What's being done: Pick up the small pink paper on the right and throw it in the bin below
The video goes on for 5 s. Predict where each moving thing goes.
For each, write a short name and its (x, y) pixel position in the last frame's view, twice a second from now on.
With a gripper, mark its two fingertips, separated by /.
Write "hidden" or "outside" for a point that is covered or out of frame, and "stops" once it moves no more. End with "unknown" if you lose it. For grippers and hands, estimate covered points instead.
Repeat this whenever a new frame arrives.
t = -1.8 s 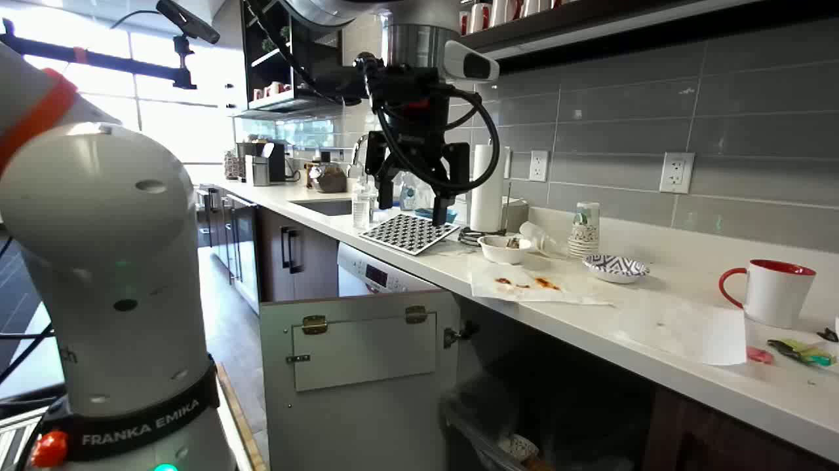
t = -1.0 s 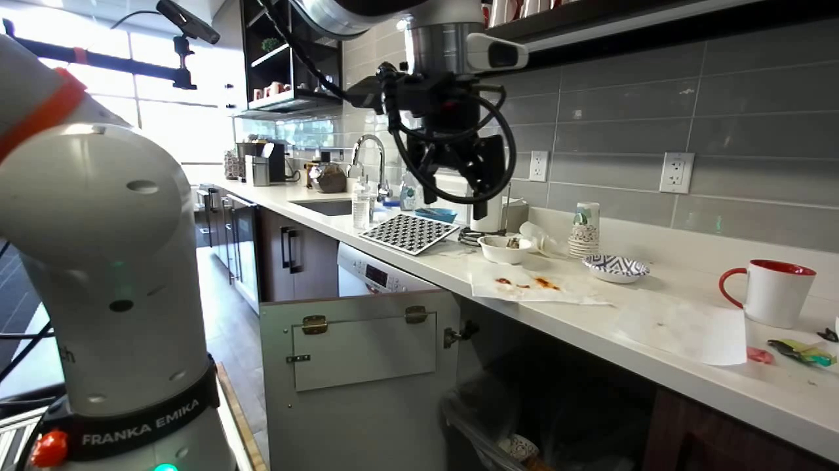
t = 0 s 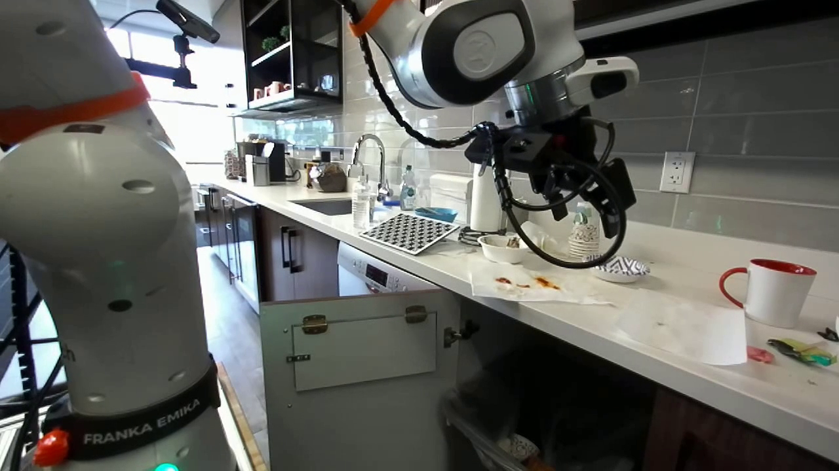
gripper: (612, 234)/(563, 220) (612, 233)/(563, 219) (656, 229)/(594, 219) (671, 248)/(604, 238) (675, 254)/(608, 243) (747, 253)/(670, 249) (784, 309)/(704, 297) (787, 313)/(711, 297) (789, 329)/(715, 310) (802, 344)/(729, 321) (829, 357)/(754, 330)

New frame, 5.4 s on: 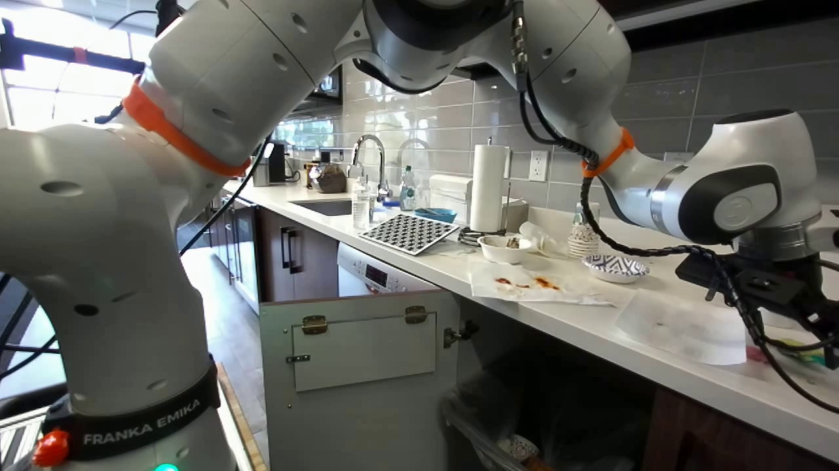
small pink paper: (759, 355) (759, 355) (759, 355) (765, 357) (775, 362) (780, 362) (784, 361) (799, 323) (789, 284) (723, 281) (653, 279)
gripper: (834, 364)/(760, 335) (838, 366)/(762, 336) (827, 375)/(754, 343) (816, 374)/(759, 349) (798, 371)/(770, 359) (787, 365)/(784, 364) (796, 364)/(794, 363) (813, 326)/(810, 325) (800, 286)/(798, 286) (741, 274)/(739, 274) (665, 281)/(663, 280)

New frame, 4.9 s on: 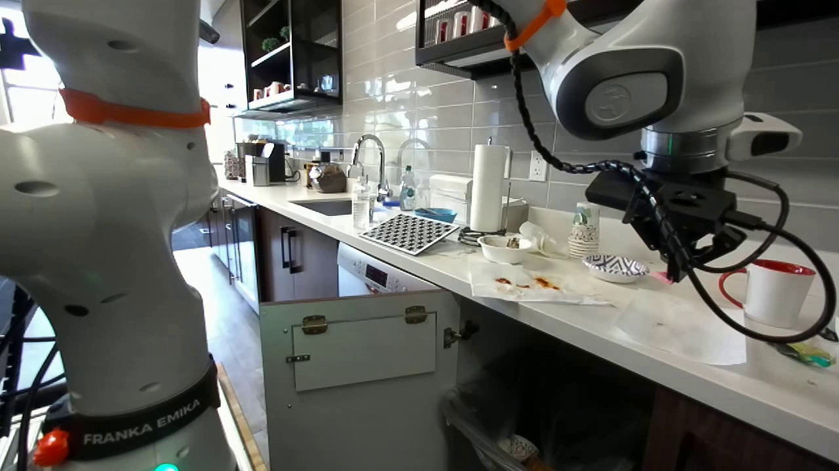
small pink paper: (666, 279) (615, 284) (586, 287) (560, 290) (534, 292) (517, 308) (512, 318) (516, 323) (503, 337) (495, 357) (499, 369)
gripper: (676, 280)/(674, 279) (614, 288)/(613, 287) (614, 287)/(612, 287) (566, 277)/(565, 276) (536, 287)/(535, 286) (527, 307)/(525, 307) (522, 320)/(521, 320) (524, 322)/(523, 321) (512, 335)/(510, 334) (503, 356)/(502, 356) (507, 369)/(506, 368)

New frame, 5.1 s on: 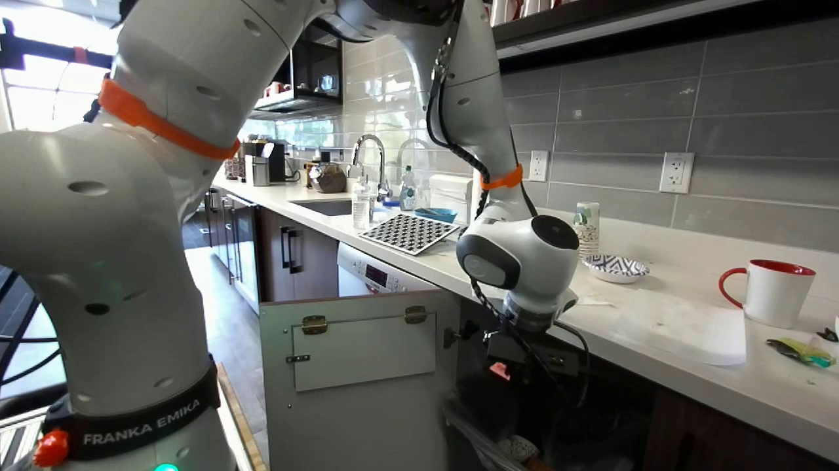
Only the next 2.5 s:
small pink paper: (499, 370) (502, 381) (506, 376) (510, 378) (516, 386) (520, 391)
gripper: (508, 370)/(507, 370) (509, 380)/(507, 380) (509, 371)/(508, 371) (511, 368)/(510, 368) (518, 376)/(517, 375) (524, 400)/(523, 400)

